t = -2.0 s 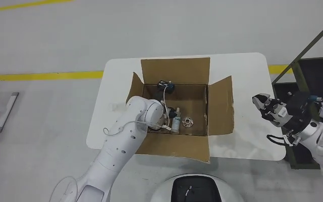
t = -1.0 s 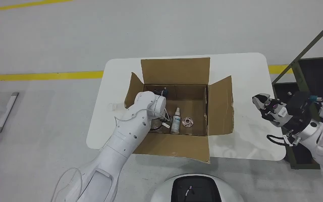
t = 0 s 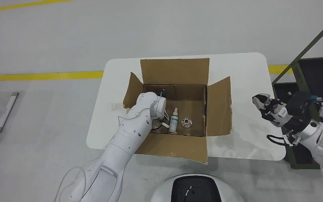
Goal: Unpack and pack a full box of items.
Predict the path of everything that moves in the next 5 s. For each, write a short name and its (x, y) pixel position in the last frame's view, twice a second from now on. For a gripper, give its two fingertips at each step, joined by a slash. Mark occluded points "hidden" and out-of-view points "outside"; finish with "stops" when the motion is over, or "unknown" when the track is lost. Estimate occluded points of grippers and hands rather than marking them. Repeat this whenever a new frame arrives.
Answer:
open cardboard box: (177, 110) (177, 110) (177, 110) (177, 110) (179, 108) (188, 103) stops
large clear plastic bottle: (157, 116) (155, 109) (148, 101) (138, 93) (120, 86) (110, 86) (122, 109) (127, 113) (127, 115) (125, 120) (127, 125)
small white spray bottle: (174, 121) (174, 121) (174, 121) (174, 121) (176, 119) (185, 116) (189, 115) stops
round metal flange: (187, 123) (187, 123) (187, 123) (187, 122) (189, 120) (196, 117) stops
robot's left gripper: (151, 117)/(164, 121) (153, 111)/(165, 114) (145, 104)/(159, 105) (132, 94)/(147, 95) (114, 88)/(129, 87) (104, 86)/(119, 84) (116, 111)/(130, 109) (121, 114)/(134, 113) (121, 116)/(135, 115) (117, 121)/(130, 123) (119, 123)/(132, 126)
robot's right gripper: (252, 96)/(253, 96) (249, 99)/(257, 90) (237, 108)/(246, 95) (223, 109)/(231, 102) (228, 102)/(228, 102) (240, 94)/(242, 92) (273, 83)/(309, 64) (274, 85)/(312, 66) stops

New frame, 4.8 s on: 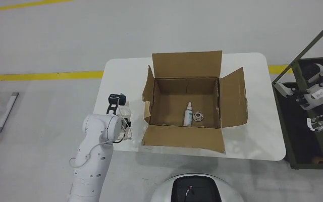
large clear plastic bottle: (125, 121) (129, 131) (126, 130) (123, 130) (120, 129) stops
robot's left gripper: (117, 121)/(130, 123) (121, 131)/(133, 134) (122, 132)/(136, 135) (115, 125)/(142, 131) (109, 119)/(137, 124) stops
robot's right gripper: (274, 85)/(312, 66) (274, 85)/(312, 66) (274, 85)/(312, 66) (274, 85)/(312, 66) (266, 91)/(301, 76) (220, 91)/(251, 71) (212, 91)/(244, 68) (190, 96)/(220, 76) (183, 101)/(211, 83) (173, 111)/(202, 99) (173, 110)/(202, 101)

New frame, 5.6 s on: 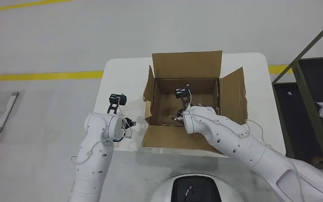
small white spray bottle: hidden hidden (189, 115) hidden hidden hidden hidden hidden (180, 111) (181, 99) (194, 87)
robot's right gripper: (175, 114)/(202, 109) (173, 117)/(199, 112) (173, 118)/(197, 114) (175, 114)/(192, 111) (184, 113)/(184, 113) (178, 110)/(190, 107) (178, 113)/(190, 109) (178, 115)/(190, 112) (180, 114)/(188, 112) (176, 94)/(183, 94) (186, 89)/(193, 90)

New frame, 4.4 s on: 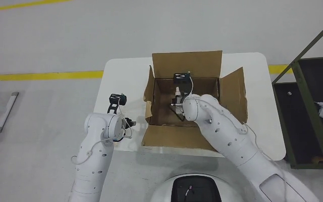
small white spray bottle: (179, 100) (189, 92) (212, 64) (224, 87) (237, 109) (249, 132) (248, 133) (247, 134) (247, 134) hidden (247, 134)
robot's right gripper: (174, 99)/(182, 99) (186, 89)/(193, 90) (209, 58)/(216, 61) (280, 77)/(291, 79) (254, 125)/(263, 125) (245, 127)/(254, 126) (241, 128)/(256, 126) (279, 77)/(287, 78) (209, 65)/(210, 65) (193, 102)/(193, 101) (193, 107)/(193, 106)

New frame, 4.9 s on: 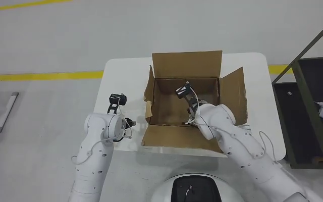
round metal flange: (194, 116) hidden hidden hidden hidden (189, 104) (197, 84) (205, 70) (259, 81) (279, 111) (267, 131)
robot's right gripper: (193, 104)/(193, 103) (189, 114)/(200, 107) (189, 117)/(200, 111) (189, 117)/(199, 112) (189, 118)/(198, 113) (189, 110)/(193, 108) (195, 78)/(201, 78) (198, 75)/(203, 75) (280, 50)/(287, 51) (278, 120)/(285, 120) (263, 130)/(269, 130)

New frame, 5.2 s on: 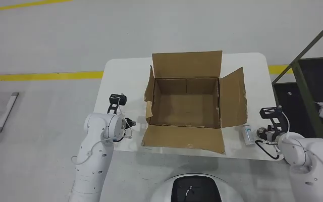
large clear plastic bottle: (118, 129) (118, 129) (118, 129) (118, 129) (118, 129) (116, 129) (117, 129) (116, 124) (115, 119) (117, 110) (132, 84)
robot's left gripper: (109, 119)/(137, 124) (109, 119)/(137, 124) (109, 119)/(137, 124) (109, 119)/(137, 124) (108, 119)/(136, 124) (97, 130)/(124, 133) (98, 132)/(125, 135) (99, 134)/(124, 137) (107, 135)/(119, 136) (109, 115)/(122, 115) (129, 87)/(143, 90)
robot's right gripper: (261, 132)/(267, 131) (257, 133)/(272, 132) (278, 87)/(278, 87) (277, 77)/(277, 77) (281, 69)/(281, 69) stops

